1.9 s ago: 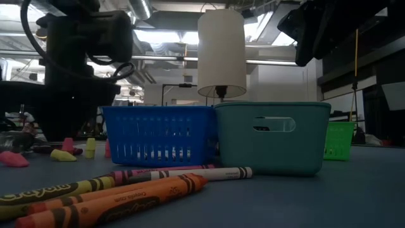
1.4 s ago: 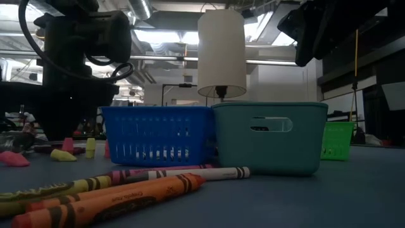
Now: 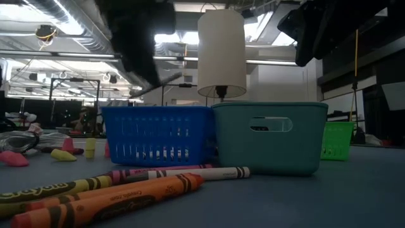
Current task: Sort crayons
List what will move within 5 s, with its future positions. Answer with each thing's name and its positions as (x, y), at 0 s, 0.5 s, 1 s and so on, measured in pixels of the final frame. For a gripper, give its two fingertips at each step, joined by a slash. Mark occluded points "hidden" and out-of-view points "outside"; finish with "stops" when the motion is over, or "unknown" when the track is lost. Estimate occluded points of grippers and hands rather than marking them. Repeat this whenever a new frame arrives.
dark gray crayon: (156, 85) (179, 59) hidden hidden hidden hidden hidden hidden hidden hidden hidden
yellow crayon: (46, 192) (46, 192) (46, 192) (46, 192) (46, 192) (46, 192) (46, 192) (46, 192) (49, 194) (54, 194) (44, 169)
orange crayon: (111, 204) (111, 204) (111, 204) (111, 204) (111, 204) (111, 204) (111, 204) (111, 204) (120, 206) (172, 211) (337, 222)
orange crayon: (109, 194) (109, 194) (109, 194) (109, 194) (109, 194) (109, 194) (109, 194) (109, 194) (115, 196) (141, 203) (204, 212)
robot's left gripper: (157, 88)/(157, 88) (182, 51)/(183, 50) (175, 46)/(175, 35) outside outside outside outside outside outside outside outside

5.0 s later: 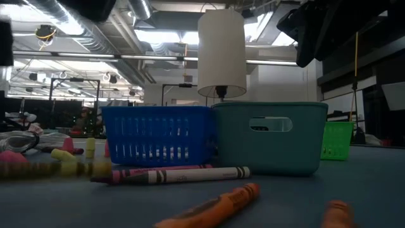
yellow crayon: (44, 169) (66, 60) (168, 24) (282, 57) (306, 56) (302, 51) hidden hidden hidden hidden hidden
orange crayon: (337, 222) (382, 224) (340, 222) (331, 220) stops
orange crayon: (204, 212) (158, 210) (137, 205) stops
robot's left gripper: outside outside (141, 39)/(141, 34) (267, 67)/(268, 65) (300, 63)/(301, 63) (301, 53)/(302, 52) (295, 57)/(301, 53) (280, 36)/(285, 30) outside outside outside
robot's right gripper: (318, 56)/(302, 62) (332, 72)/(317, 75) (358, 85)/(340, 86) (373, 79)/(354, 80) (393, 73)/(373, 76) (401, 71)/(380, 76) (397, 70)/(376, 75) (385, 66)/(365, 71) (350, 39)/(332, 50) outside/(392, 2) outside

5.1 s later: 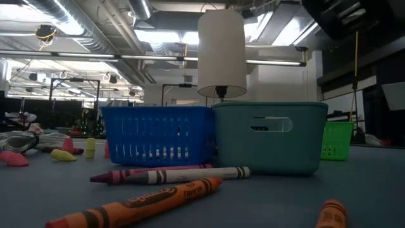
orange crayon: (332, 220) (332, 220) (332, 220) (332, 220) (332, 220) (332, 220) (330, 221) (313, 223) (316, 91) (291, 17) (244, 51)
robot's right gripper: outside outside outside outside/(298, 93) (397, 186)/(302, 165) outside/(299, 217) outside/(309, 221) outside (344, 73)/(331, 75) (312, 12)/(306, 14) (264, 50)/(262, 50)

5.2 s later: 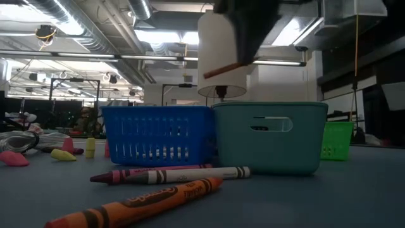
orange crayon: (230, 68) (236, 93) hidden hidden hidden hidden hidden hidden hidden hidden hidden
orange crayon: (137, 205) (137, 205) (137, 205) (137, 205) (137, 205) (137, 205) (137, 205) (137, 205) (132, 204) (126, 204) (132, 205)
robot's left gripper: outside outside outside outside outside outside (185, 70)/(196, 23) (186, 173)/(199, 169) (166, 198)/(170, 210) (145, 192)/(143, 207) (173, 140)/(180, 135)
robot's right gripper: (245, 61)/(244, 61) (239, 89)/(239, 88) (239, 102)/(238, 101) (246, 87)/(244, 87) (276, 13)/(269, 17) outside (322, 18)/(305, 20) (340, 52)/(316, 55) (340, 40)/(314, 46) (339, 35)/(312, 42) (339, 35)/(312, 42)

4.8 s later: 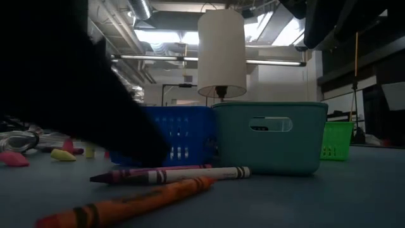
orange crayon: (128, 204) (139, 207) (168, 213) (203, 218) (203, 214) (203, 205) (231, 93) (263, 46) (258, 93) hidden hidden
robot's left gripper: (160, 164)/(163, 168) (181, 147)/(191, 142) (165, 227)/outside outside outside outside (200, 93)/(200, 92) (259, 35)/(260, 34) (254, 90)/(255, 90) (233, 110)/(235, 110) (233, 111)/(239, 112)
robot's right gripper: (339, 35)/(312, 42) (339, 35)/(312, 42) (339, 34)/(312, 41) (339, 34)/(312, 41) (339, 34)/(312, 41) (338, 33)/(311, 41) (343, 33)/(315, 41) outside/(338, 2) outside outside outside

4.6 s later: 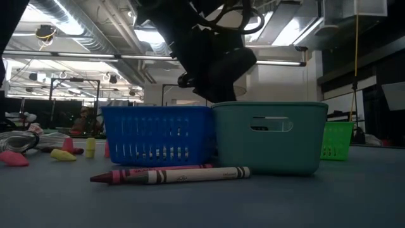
gray crayon with white wrapper: (187, 175) (187, 175) (187, 175) (187, 175) (187, 175) (189, 176) (198, 181) (204, 185) (206, 186) (217, 188) (223, 148)
pink crayon: (152, 174) (152, 174) (152, 174) (152, 174) (152, 174) (153, 172) (159, 166) stops
robot's left gripper: (233, 110)/(236, 111) (235, 111)/(241, 112) (243, 69)/(249, 63) outside (142, 100)/(129, 96) (126, 182)/(118, 196) (123, 185)/(114, 199) (157, 172)/(156, 180) (191, 201)/(198, 213) (193, 206)/(194, 208) (195, 163)/(196, 163)

